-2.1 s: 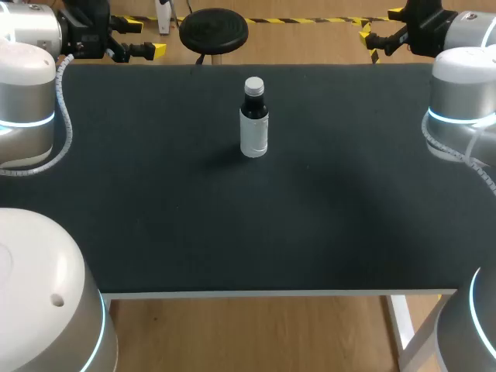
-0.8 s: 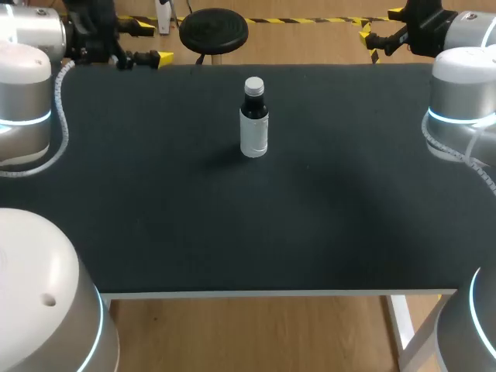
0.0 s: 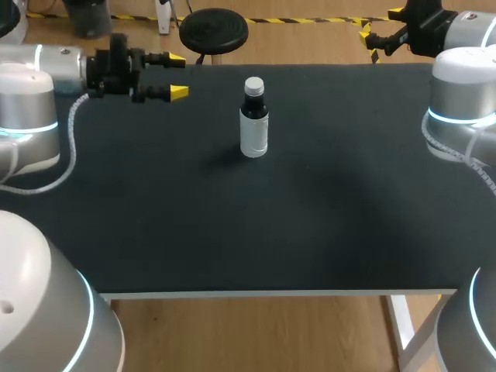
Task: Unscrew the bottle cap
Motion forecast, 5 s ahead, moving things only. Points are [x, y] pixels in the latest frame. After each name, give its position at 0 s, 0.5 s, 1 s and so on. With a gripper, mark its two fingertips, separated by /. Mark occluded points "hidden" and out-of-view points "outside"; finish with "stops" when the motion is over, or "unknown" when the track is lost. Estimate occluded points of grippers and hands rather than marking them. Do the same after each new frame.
robot's left gripper: [186, 62]/[188, 86] [208, 74]/[209, 98] [224, 79]/[223, 104] [238, 81]/[237, 104] [250, 84]/[247, 107] [258, 84]/[254, 107] [262, 85]/[258, 108] [264, 85]/[259, 108] [263, 90]/[261, 100] [258, 87]/[256, 98] [258, 90]/[255, 100]

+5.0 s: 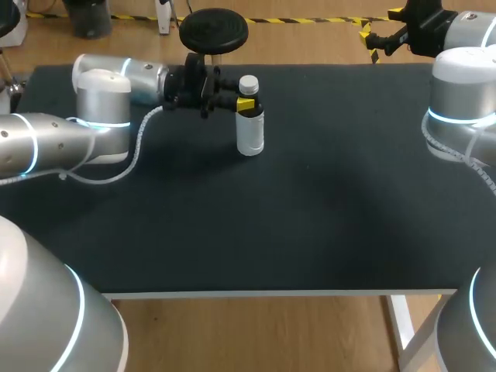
robot's right gripper: [360, 33]/[386, 14] [360, 33]/[386, 14] [360, 33]/[386, 14] [349, 38]/[371, 16] [324, 49]/[336, 27] [305, 55]/[312, 34] [286, 61]/[293, 39] [265, 62]/[277, 41] [247, 74]/[263, 55] [234, 85]/[252, 66] [233, 89]/[253, 70]

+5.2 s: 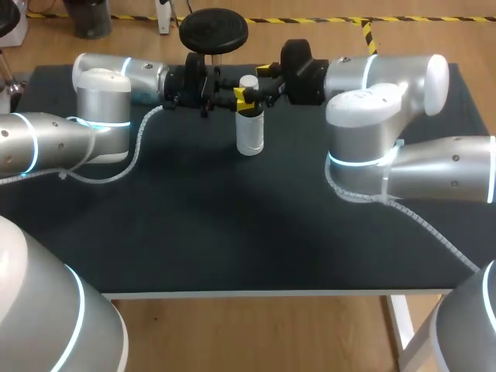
white bottle cap: [249, 84] [249, 84] [249, 84] [248, 84] [248, 84] [249, 84] [247, 86] [247, 86] [249, 86] [248, 87] [253, 75]
robot's right gripper: [234, 91]/[254, 72] [235, 89]/[254, 70] [238, 85]/[250, 73] [241, 84]/[250, 76] [239, 85]/[245, 75] [242, 84]/[245, 75] [242, 87]/[241, 78] [243, 88]/[239, 79] [248, 87]/[241, 78] [249, 90]/[239, 81] [257, 80]/[244, 72]

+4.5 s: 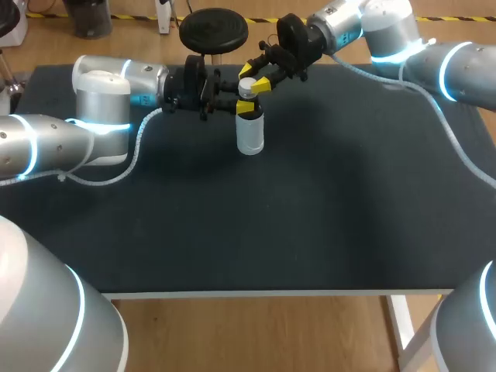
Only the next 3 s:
white bottle cap: [248, 87] [253, 75] [277, 66] [308, 72] [318, 95] [323, 112] [323, 117]
robot's right gripper: [249, 90]/[239, 81] [257, 80]/[244, 72] [280, 69]/[269, 62] [308, 75]/[300, 67] [318, 103]/[314, 96] [319, 117]/[319, 111] [317, 122]/[321, 110]

